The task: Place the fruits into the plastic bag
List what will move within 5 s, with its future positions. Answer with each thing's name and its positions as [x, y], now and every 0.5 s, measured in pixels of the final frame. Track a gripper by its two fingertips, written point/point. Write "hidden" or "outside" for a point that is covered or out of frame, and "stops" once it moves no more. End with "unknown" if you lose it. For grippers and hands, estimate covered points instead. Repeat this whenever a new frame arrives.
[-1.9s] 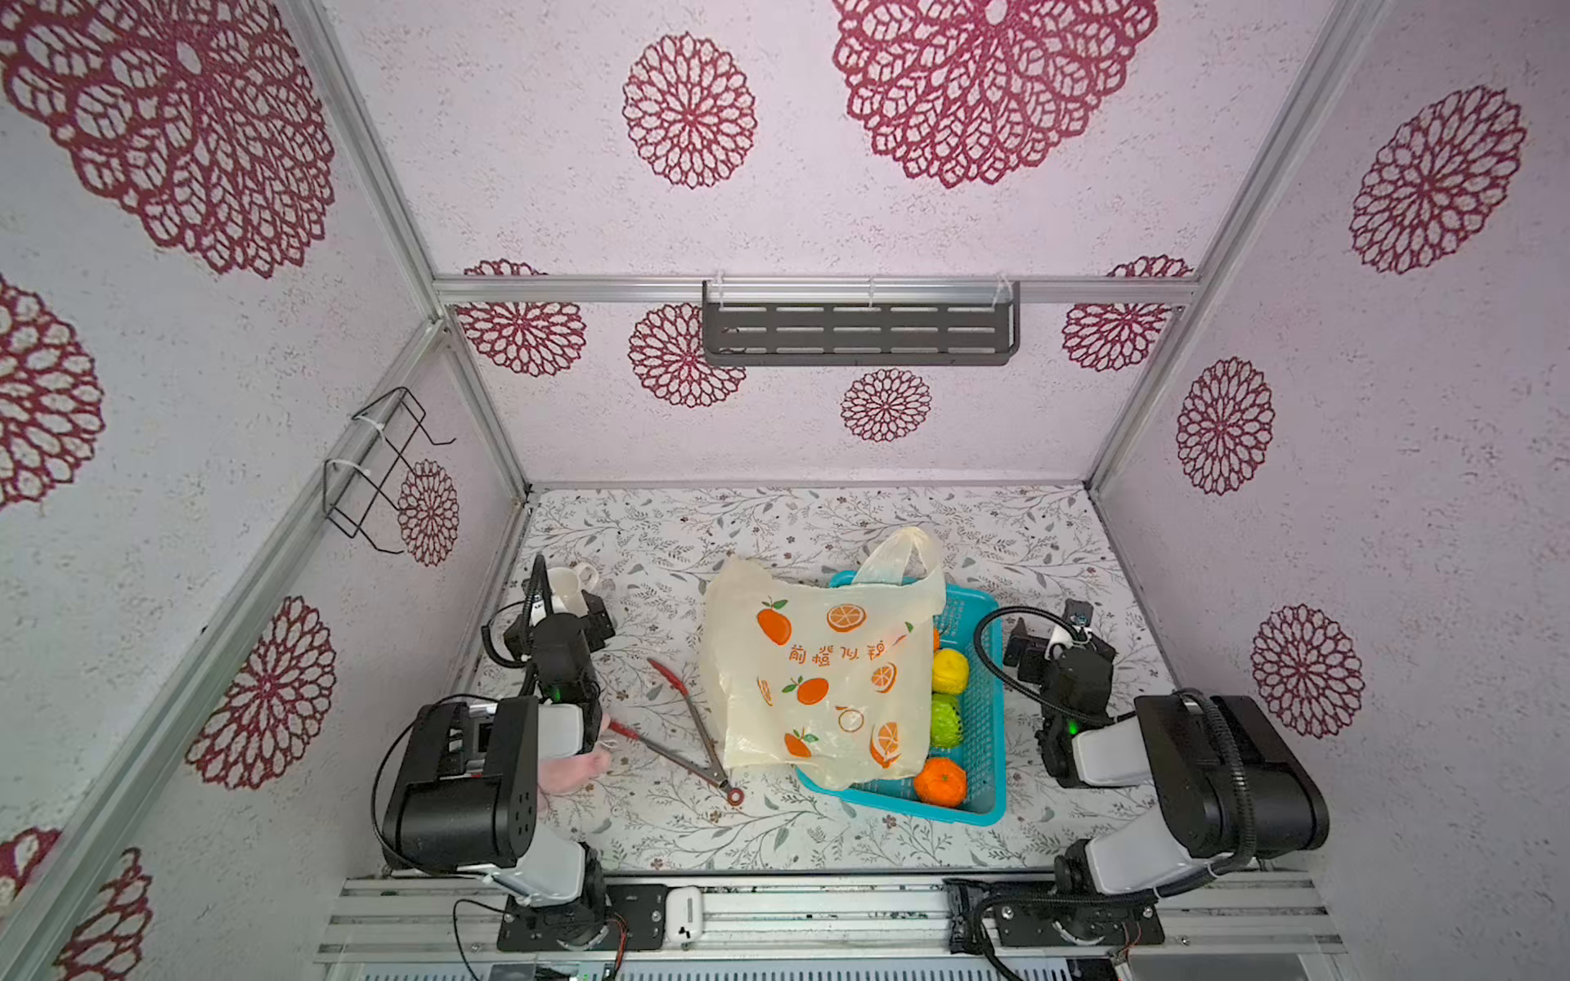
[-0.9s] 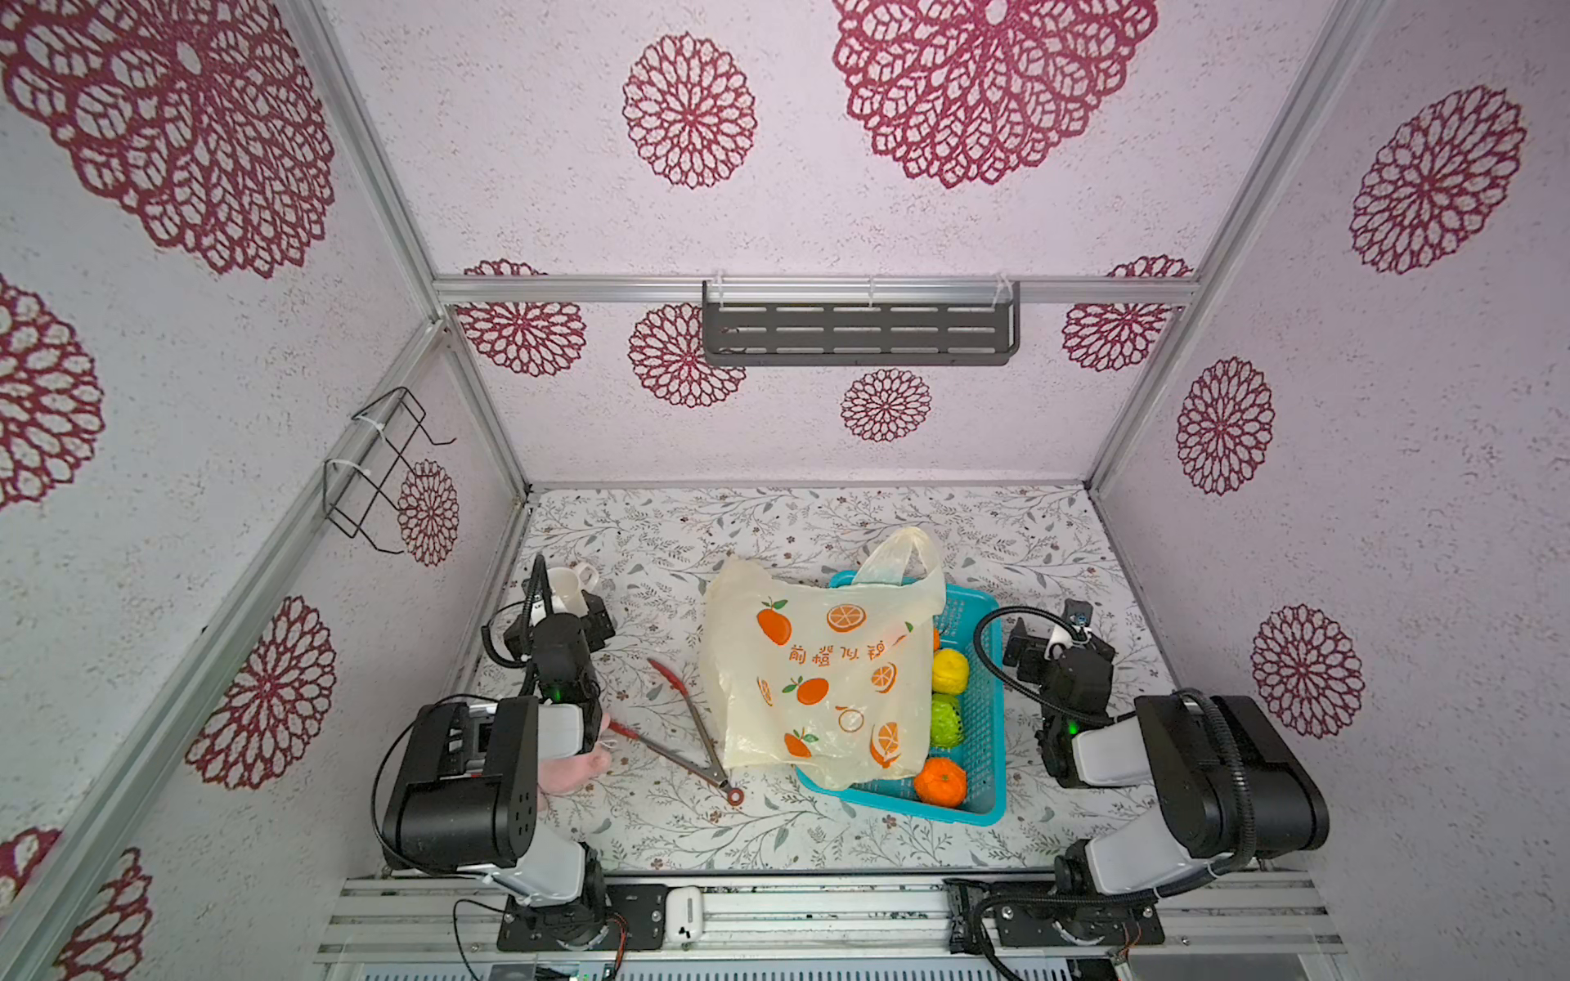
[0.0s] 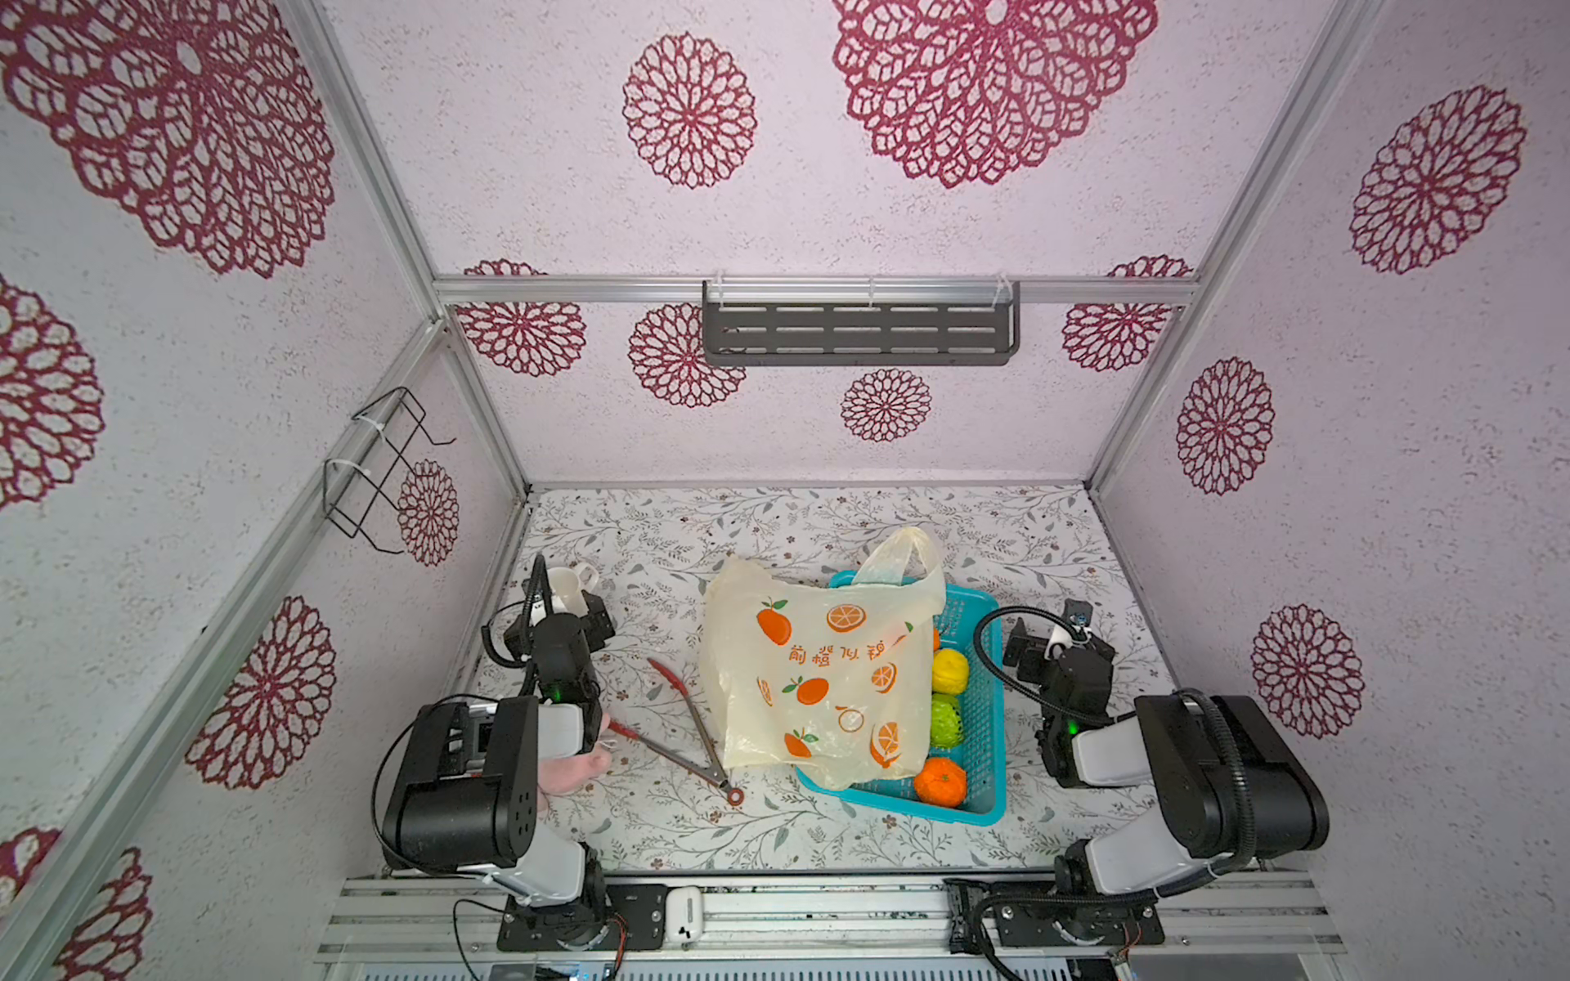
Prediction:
cream plastic bag with orange print: [822, 667] [822, 667] [822, 667] [827, 671] [811, 595] [790, 569] [771, 573] stops
robot's left gripper: [522, 619]/[582, 596] [615, 511]/[669, 485] [726, 591]/[776, 563] [749, 598]/[777, 584] [762, 502]/[764, 502] [746, 405]/[748, 405] [817, 558]/[818, 559] [817, 559]/[818, 559] [817, 561]/[819, 562] [774, 506]/[804, 506] [816, 551]/[857, 534]
robot's right gripper: [1021, 622]/[1084, 634] [1034, 550]/[1103, 570] [1005, 569]/[1075, 580] [1009, 573]/[1080, 583] [1006, 561]/[1078, 569] [972, 532]/[1039, 534] [889, 526]/[933, 518] [847, 539]/[883, 539] [834, 534]/[842, 533] stops

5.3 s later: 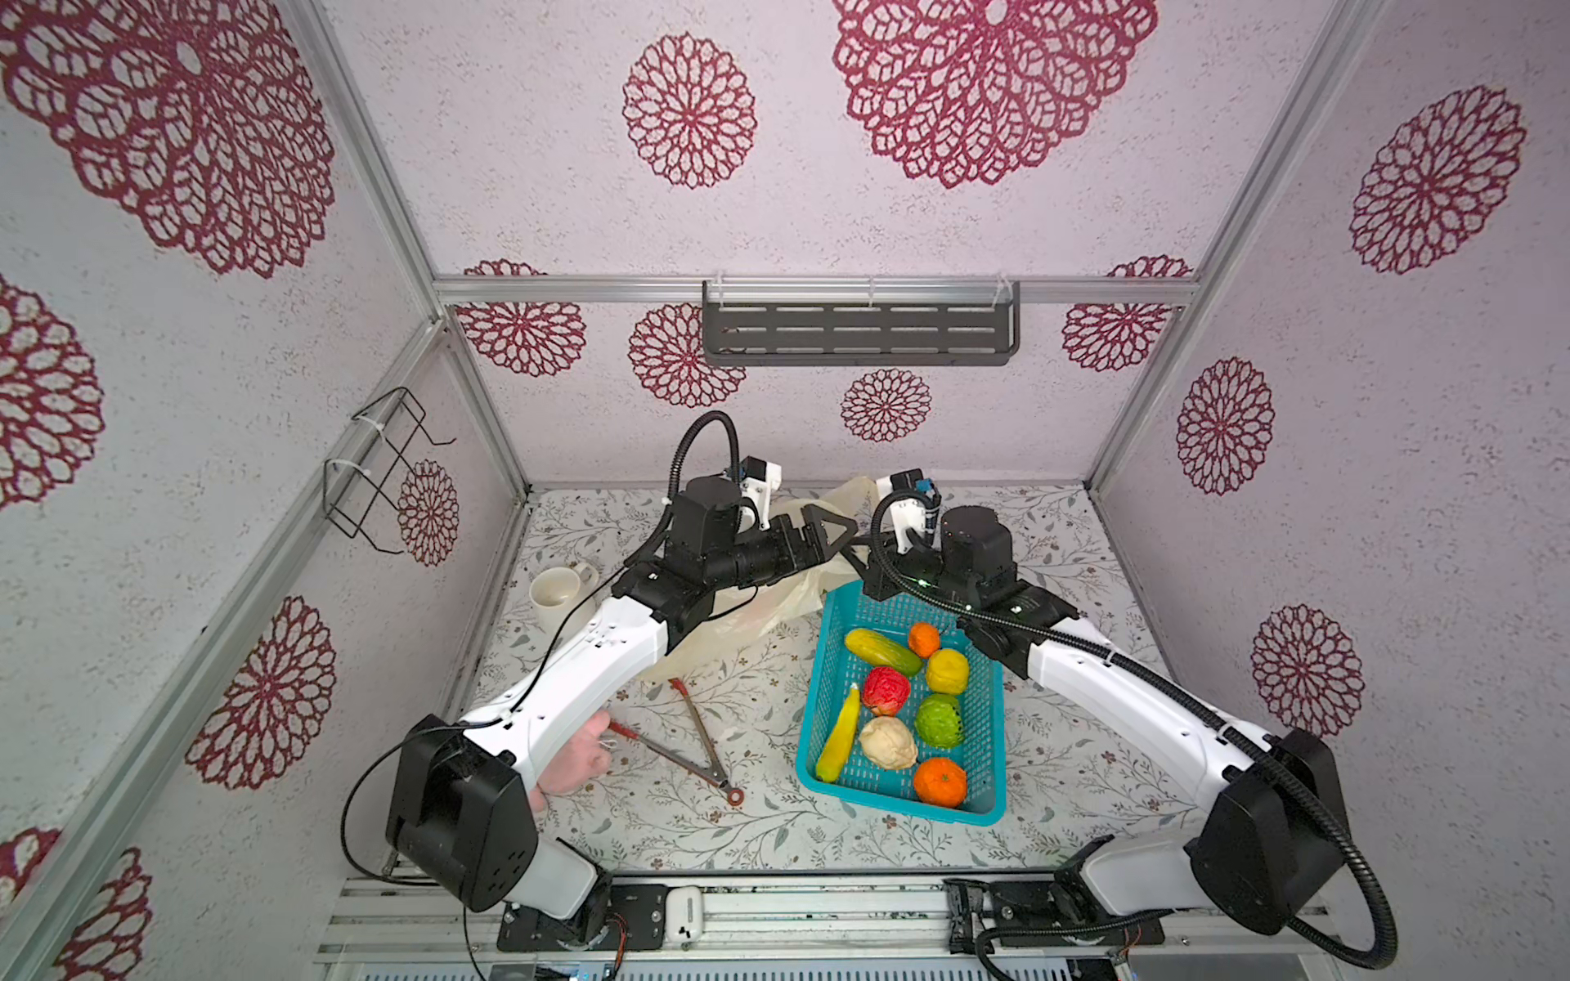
robot's left gripper: [815, 548]/[856, 527] [830, 538]/[858, 520] [838, 517]/[840, 516] [825, 553]/[826, 552] [824, 571]/[825, 571] stops
robot's right gripper: [838, 545]/[841, 544] [830, 555]/[833, 554] [821, 588]/[846, 573] [890, 545]/[919, 543] [815, 538]/[846, 536] [795, 577]/[819, 575] [857, 624]/[889, 622] [919, 604]/[960, 609] [873, 645]/[914, 647] [857, 648]/[901, 640] [861, 646]/[884, 641]

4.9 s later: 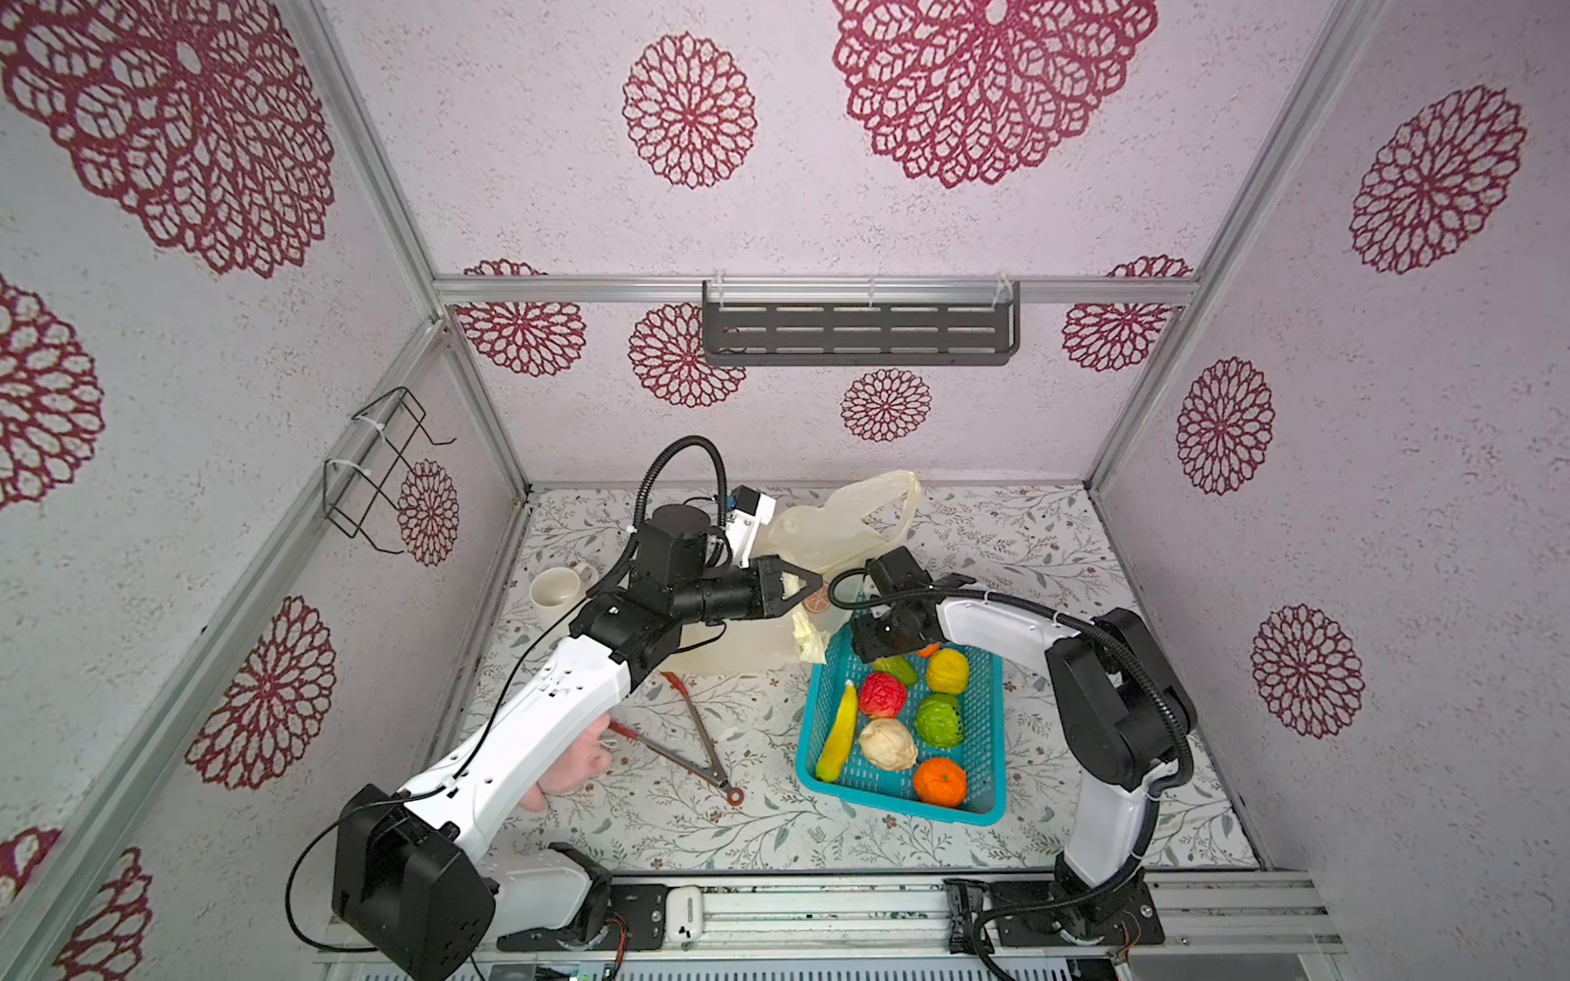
yellow-green mango: [888, 660] [894, 636] [886, 569] hidden hidden hidden hidden hidden hidden hidden hidden
yellow lemon: [947, 670] [947, 670] [947, 670] [947, 670] [947, 670] [947, 670] [947, 670] [946, 672] [941, 675] [928, 652] [881, 552]
robot's right gripper: [857, 648]/[887, 641] [881, 629]/[905, 626] [844, 538]/[865, 539] [758, 563]/[776, 567] [765, 558]/[798, 559] [853, 549]/[895, 550] [918, 623]/[967, 627] [922, 653]/[969, 655] [920, 666]/[962, 668] [925, 650]/[952, 652] [842, 543]/[864, 543]

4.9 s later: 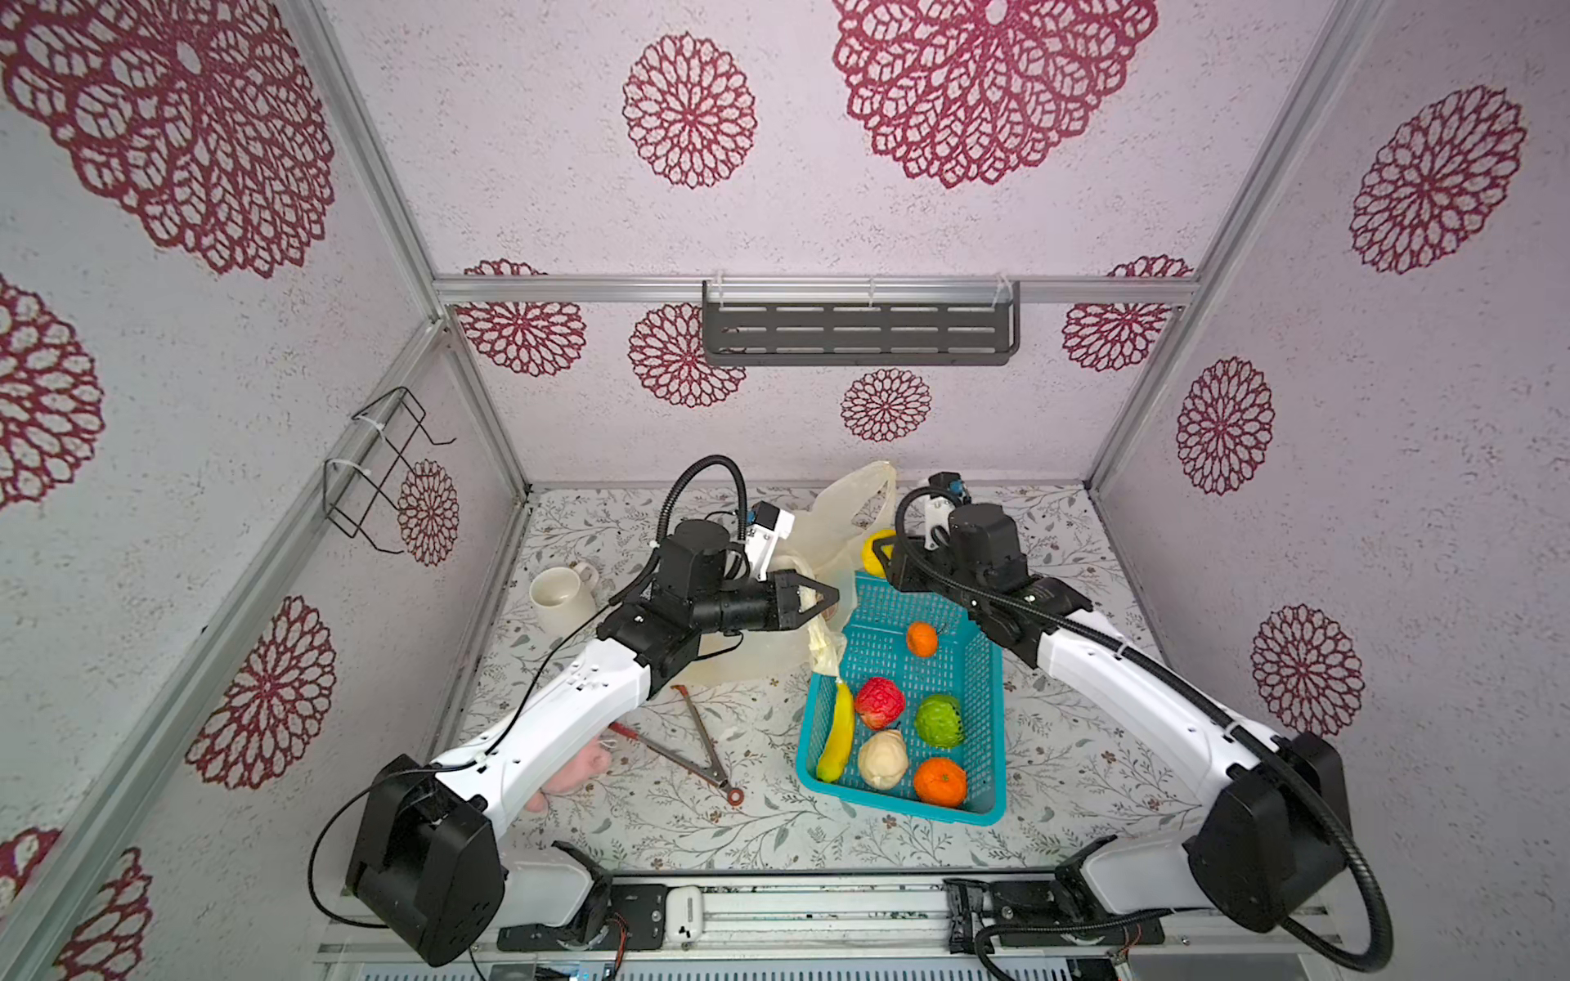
small orange tangerine: [920, 638] [920, 638] [920, 638] [920, 638] hidden hidden [822, 562] hidden hidden hidden hidden
robot's right gripper: [873, 547]/[897, 547] [781, 592]/[812, 593] [851, 541]/[892, 546] [910, 611]/[955, 622] [902, 637]/[938, 645] [904, 636]/[927, 640] [815, 570]/[834, 567] [785, 619]/[805, 615] [798, 586]/[832, 579] [880, 635]/[919, 628] [862, 705]/[898, 692]

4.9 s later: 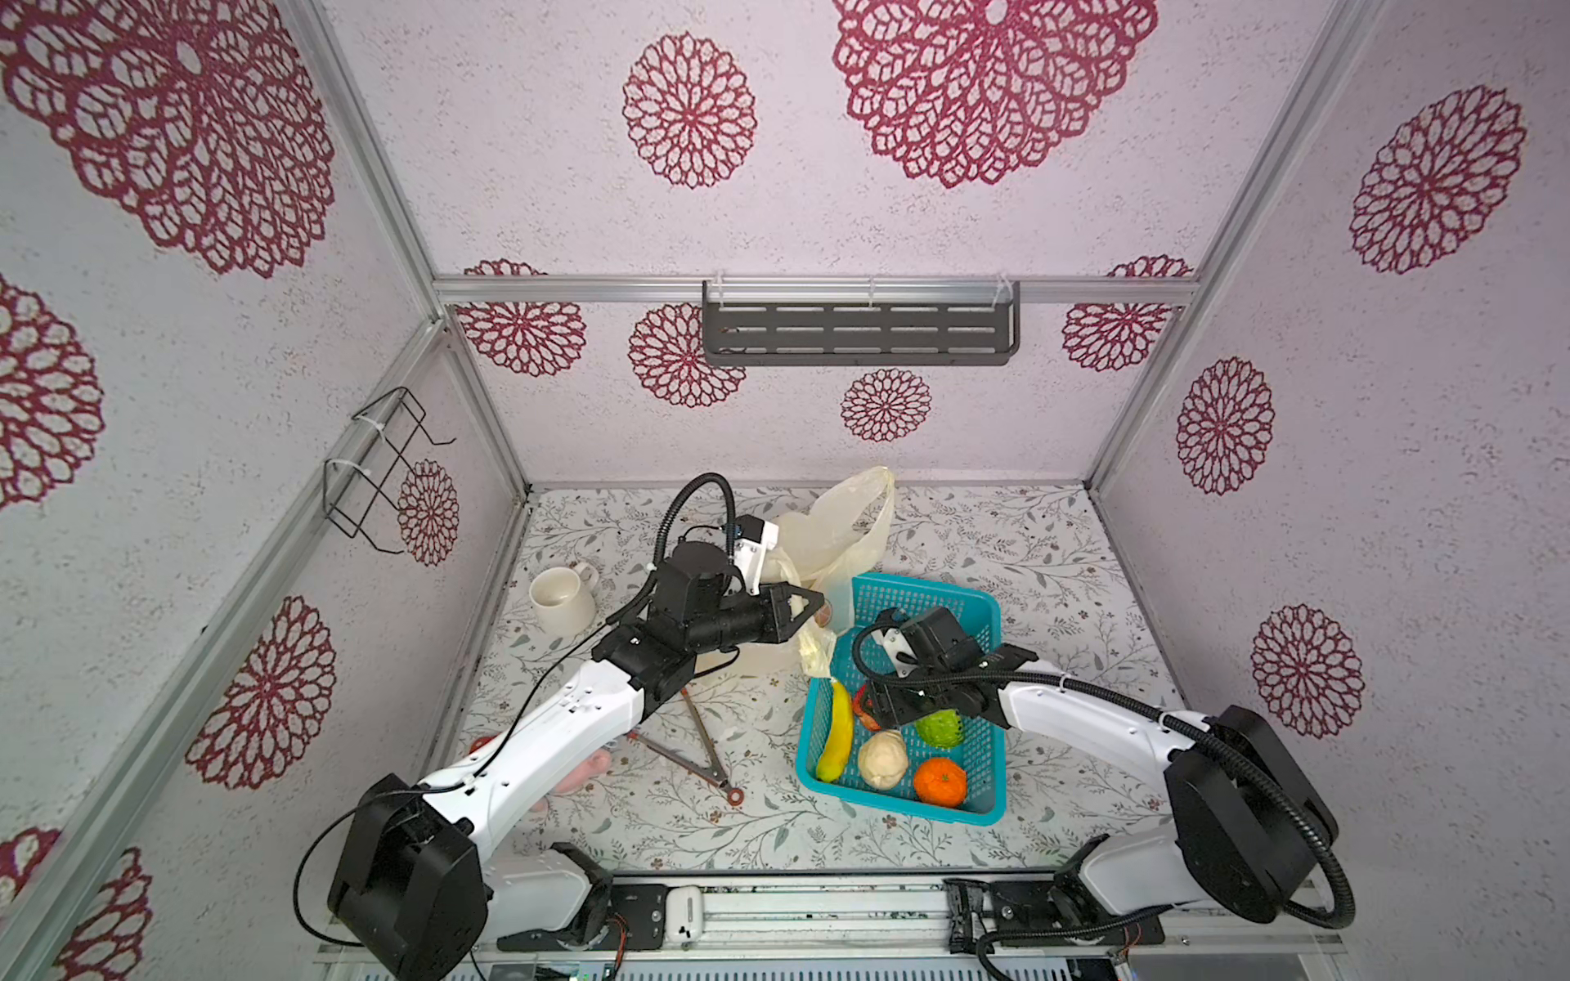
red apple: [876, 704] [875, 697] [892, 678] [835, 580] hidden hidden hidden hidden hidden hidden hidden
robot's right gripper: [862, 706]/[899, 693] [850, 699]/[889, 684] [870, 688]/[903, 678] [838, 556]/[870, 550] [781, 604]/[821, 600] [824, 568]/[873, 563] [866, 676]/[894, 665] [848, 686]/[869, 676] [835, 683]/[855, 673] [834, 681]/[855, 668] [835, 697]/[855, 685]

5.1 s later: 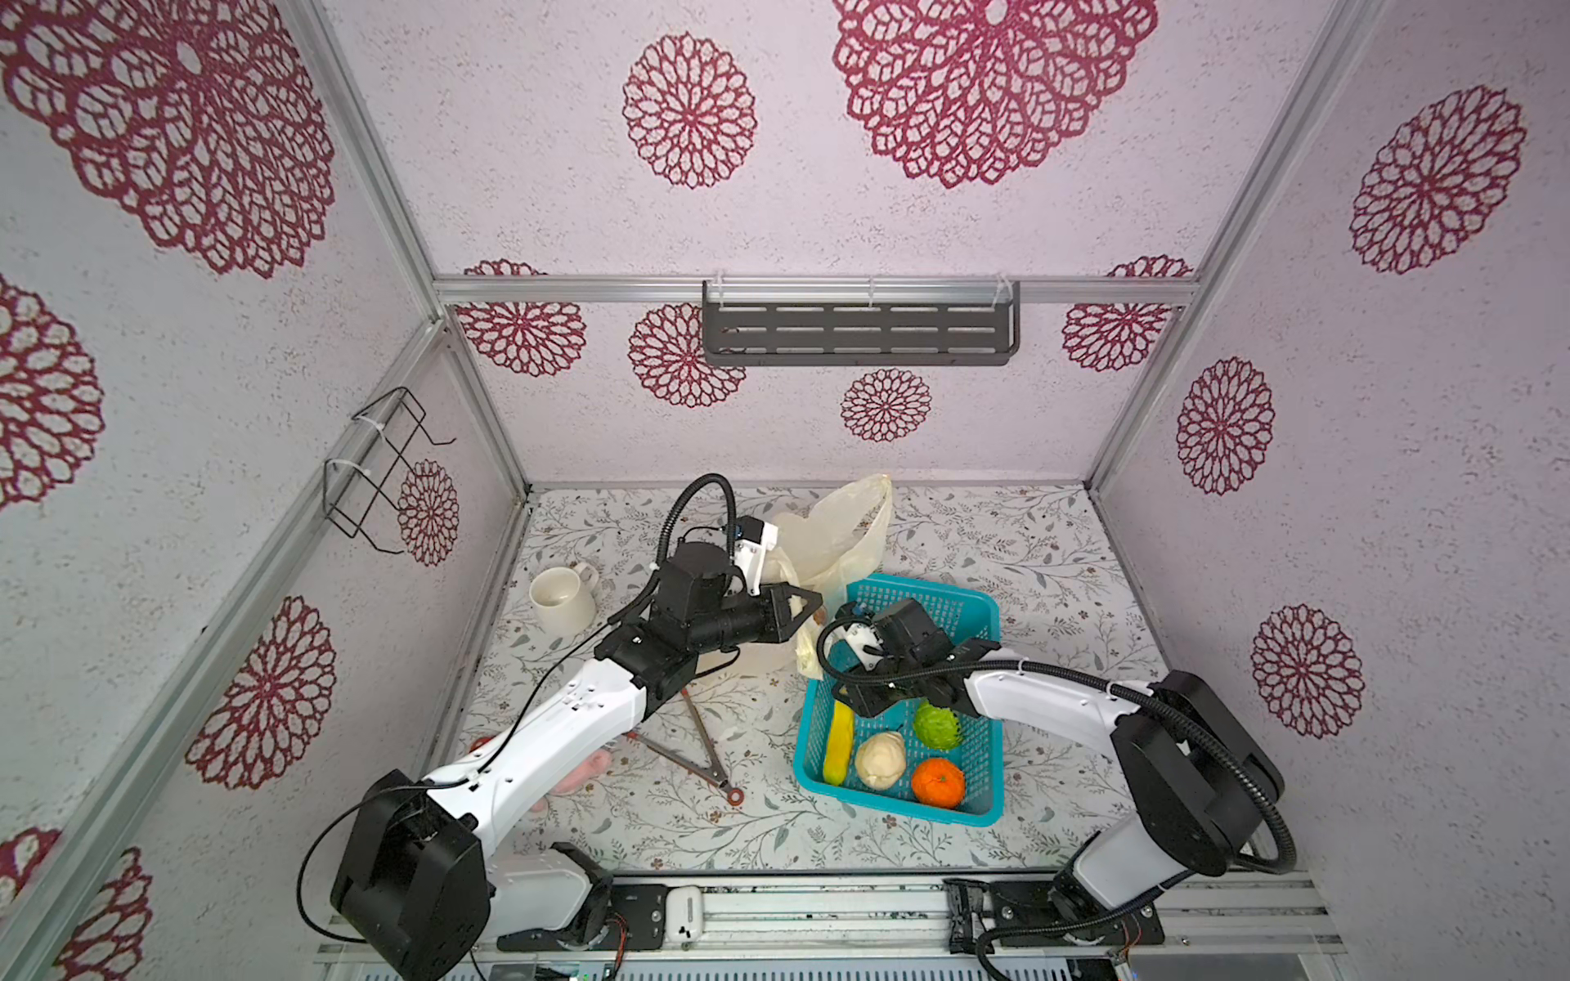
yellow banana: [839, 738] [839, 733] [836, 733] [866, 650] [844, 569] hidden hidden [795, 601] stops
robot's right gripper: [833, 694]/[852, 683] [833, 680]/[840, 675] [843, 686]/[851, 681] [894, 607]/[898, 606] [885, 522]/[888, 521] [815, 556]/[817, 555] [804, 560]/[838, 550] [885, 604]/[927, 596] [905, 710]/[955, 696] [913, 733]/[948, 723] [885, 650]/[922, 642]

